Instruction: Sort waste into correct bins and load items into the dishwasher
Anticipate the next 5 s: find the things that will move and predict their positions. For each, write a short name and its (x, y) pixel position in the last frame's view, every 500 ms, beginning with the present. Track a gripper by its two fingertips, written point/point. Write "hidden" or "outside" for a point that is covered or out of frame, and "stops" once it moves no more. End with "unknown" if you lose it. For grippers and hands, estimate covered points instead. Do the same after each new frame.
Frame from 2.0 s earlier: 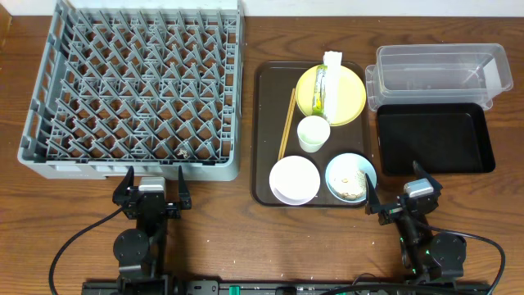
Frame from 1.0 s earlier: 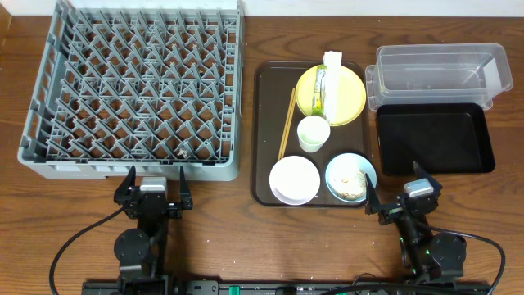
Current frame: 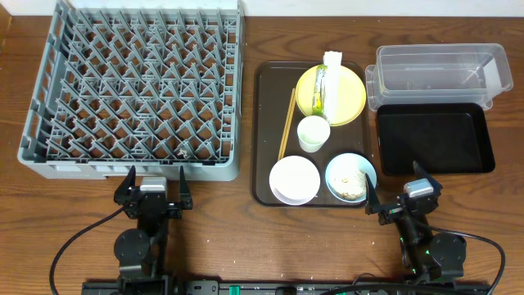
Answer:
yellow-green wrapper: (318, 90) (318, 90) (318, 90) (318, 90) (318, 90) (318, 90) (318, 90) (318, 90) (318, 90) (323, 96) (340, 86)
white paper napkin: (332, 86) (332, 86) (332, 86) (332, 86) (332, 86) (332, 86) (332, 86) (332, 86) (332, 86) (331, 95) (346, 89)
right gripper: (366, 174)/(414, 161) (367, 172)/(415, 160) (366, 171)/(417, 153) (370, 144)/(424, 119) (356, 100)/(400, 63) (323, 73)/(350, 25) (322, 51)/(337, 37) (318, 74)/(339, 74) (306, 92)/(331, 92) (318, 97)/(327, 96) (334, 79)/(342, 79)

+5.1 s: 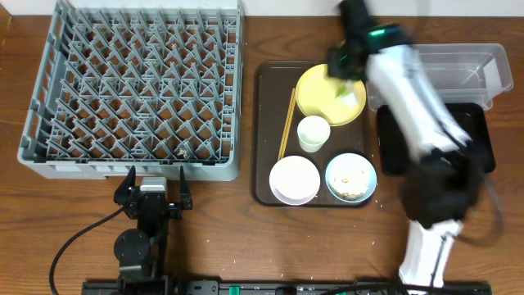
yellow-green wrapper: (343, 84) (434, 71) (420, 73) (409, 75) stops
white paper napkin: (349, 88) (432, 80) (430, 83) stops
right gripper: (337, 75)/(345, 75) (435, 65)/(441, 68) (427, 56)/(444, 75) (408, 61)/(432, 89) (344, 123)/(367, 127) (319, 159)/(345, 159) (320, 174)/(341, 173) (324, 179)/(341, 178) (326, 180)/(340, 178) (329, 180)/(339, 178) (332, 182)/(340, 180)

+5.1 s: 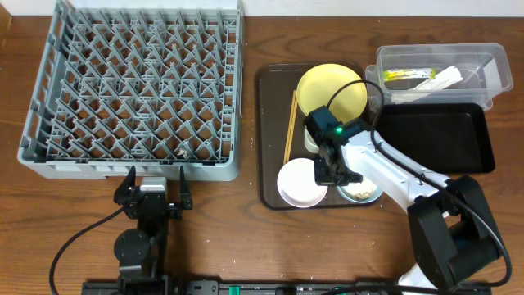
light blue bowl: (359, 179) (382, 159) (428, 130) (426, 127) (430, 128) (431, 127) (430, 128) (432, 129) (407, 140) (370, 156) (364, 162)
rice food scraps: (359, 182) (382, 162) (427, 137) (428, 139) (431, 150) (431, 154) (429, 154) (429, 153) (429, 153) hidden hidden
right gripper: (332, 182)/(341, 180) (354, 161)/(363, 160) (411, 125)/(417, 128) (418, 116)/(422, 120) (431, 118)/(434, 122) (438, 117)/(441, 121) (439, 117)/(442, 121) (437, 117)/(440, 121) (399, 132)/(404, 136) (349, 153)/(357, 155) (341, 159)/(350, 161)

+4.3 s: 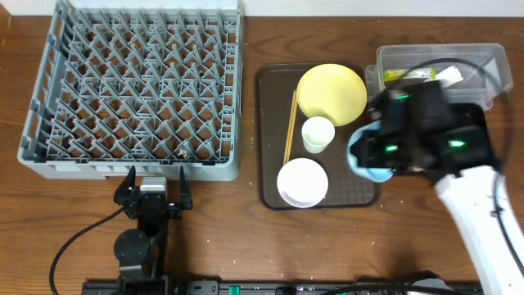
light blue bowl: (372, 153) (366, 159) (361, 166) (356, 170) stops
right gripper: (352, 150)/(360, 153) (344, 157)/(353, 158) (336, 163)/(345, 164) (330, 169)/(340, 168) (327, 168)/(344, 168) (336, 158)/(357, 160) (334, 156)/(355, 157) (326, 142)/(347, 143) (320, 113)/(341, 114) (320, 125)/(343, 124) (320, 126)/(344, 124)

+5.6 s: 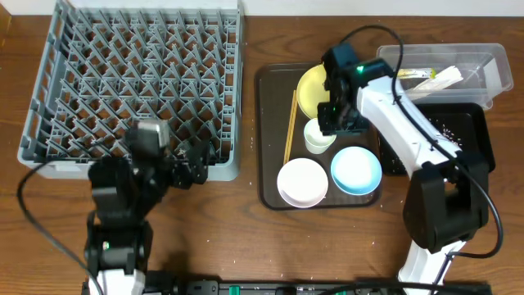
white cup: (319, 135) (312, 135) (314, 120) (311, 98) (257, 119) (240, 128) (236, 132) (236, 136) (239, 137) (235, 130) (227, 118)
left gripper: (184, 141)/(208, 139) (227, 163)/(235, 158) (236, 161)/(243, 158) (234, 141)/(240, 134) (235, 131)/(240, 116) (236, 141)/(241, 125) (234, 143)/(240, 125) (235, 144)/(241, 125) (235, 146)/(243, 126) (231, 139)/(238, 122) (224, 127)/(229, 113)
right gripper: (326, 133)/(344, 131) (321, 133)/(331, 134) (325, 119)/(332, 122) (324, 98)/(328, 104) (269, 111)/(273, 117) (249, 121)/(254, 125) (249, 125)/(253, 130) (251, 130)/(255, 135) (254, 131)/(258, 138) (274, 124)/(278, 130) (303, 111)/(309, 116)

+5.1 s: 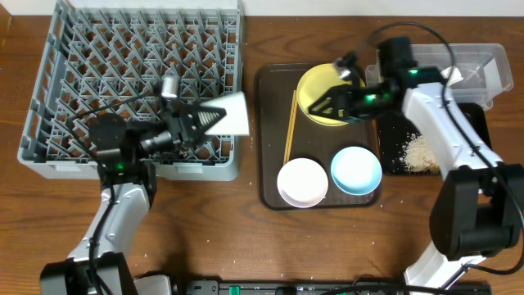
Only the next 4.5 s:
white cup: (225, 116) (213, 114) (211, 128) (208, 143) hidden hidden (208, 145) stops
white bowl: (302, 183) (302, 183) (302, 183) (302, 183) (302, 183) (302, 183) (302, 183) (299, 184) (295, 186) (291, 168)
left gripper: (223, 125)/(227, 111) (212, 125)/(215, 106) (209, 138)/(212, 119) (207, 151)/(210, 132) (208, 158)/(213, 131) (239, 169)/(244, 145) (271, 179)/(274, 158) (281, 185)/(284, 170) (276, 188)/(279, 179) (271, 175)/(276, 166)
right gripper: (309, 109)/(315, 113) (323, 107)/(327, 112) (321, 113)/(326, 117) (320, 119)/(325, 123) (321, 120)/(326, 124) (336, 121)/(341, 126) (351, 121)/(357, 129) stops

